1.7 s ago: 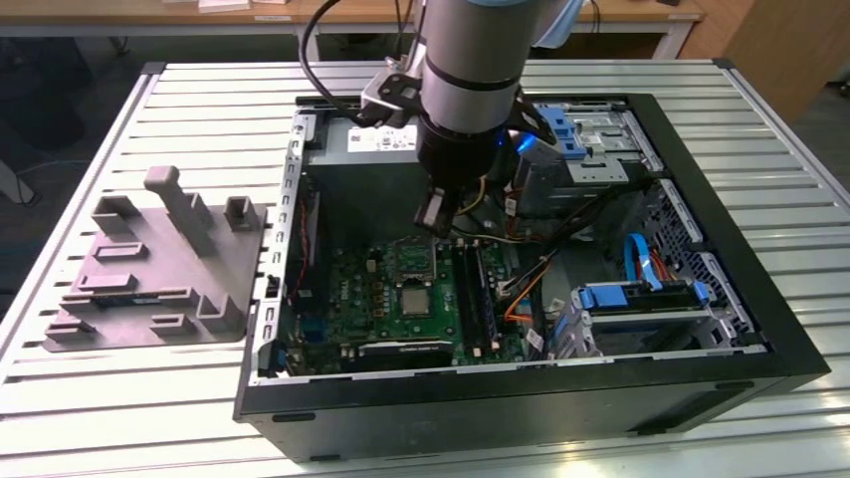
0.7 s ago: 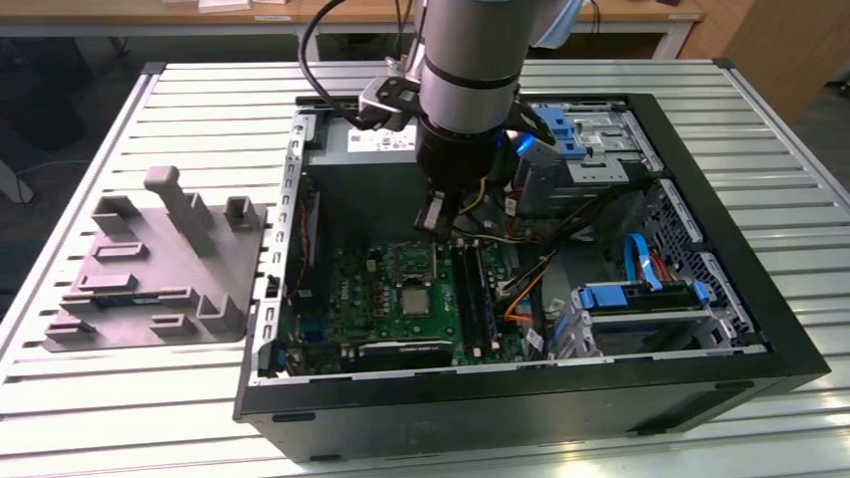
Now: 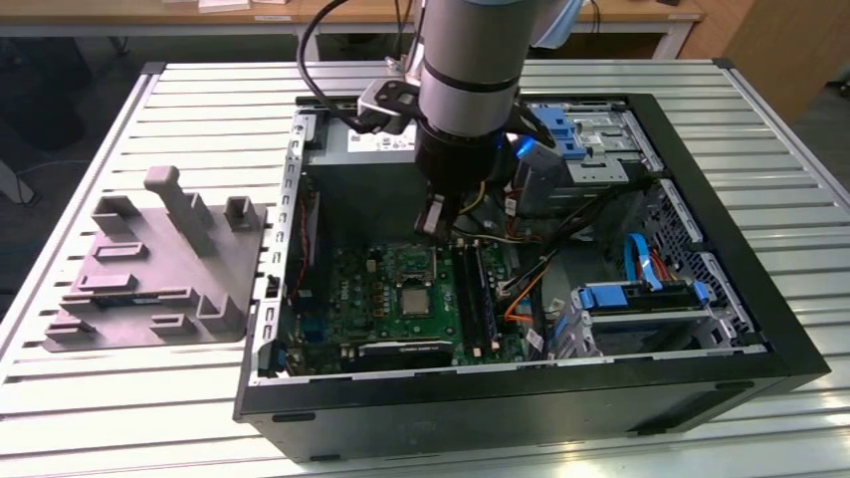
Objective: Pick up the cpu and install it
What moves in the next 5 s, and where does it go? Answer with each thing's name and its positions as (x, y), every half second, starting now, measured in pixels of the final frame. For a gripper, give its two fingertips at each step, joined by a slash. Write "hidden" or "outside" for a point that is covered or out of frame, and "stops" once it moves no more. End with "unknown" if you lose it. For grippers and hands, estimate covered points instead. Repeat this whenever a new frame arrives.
metal CPU socket cover frame: (413, 263) (413, 265) (413, 267) (413, 268) (414, 276) (415, 288) (416, 303) stops
gripper: (443, 246)/(443, 247) (444, 249)/(443, 249) (444, 251)/(443, 251) (444, 253)/(444, 253) (444, 258)/(444, 258) (444, 263)/(444, 263) (444, 270)/(444, 270) (443, 275)/(442, 276) stops

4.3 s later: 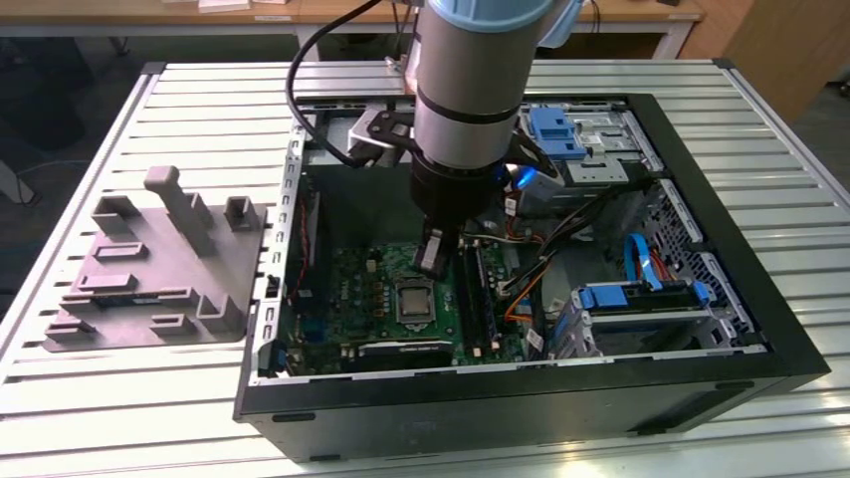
gripper: (442, 281)/(442, 281) (442, 281)/(442, 281) (442, 281)/(442, 282) (442, 281)/(442, 282) (443, 281)/(442, 282) (451, 281)/(451, 281) (465, 279)/(465, 280) (468, 273)/(468, 274) (466, 264)/(466, 264) (459, 264)/(459, 264) (457, 267)/(457, 268)

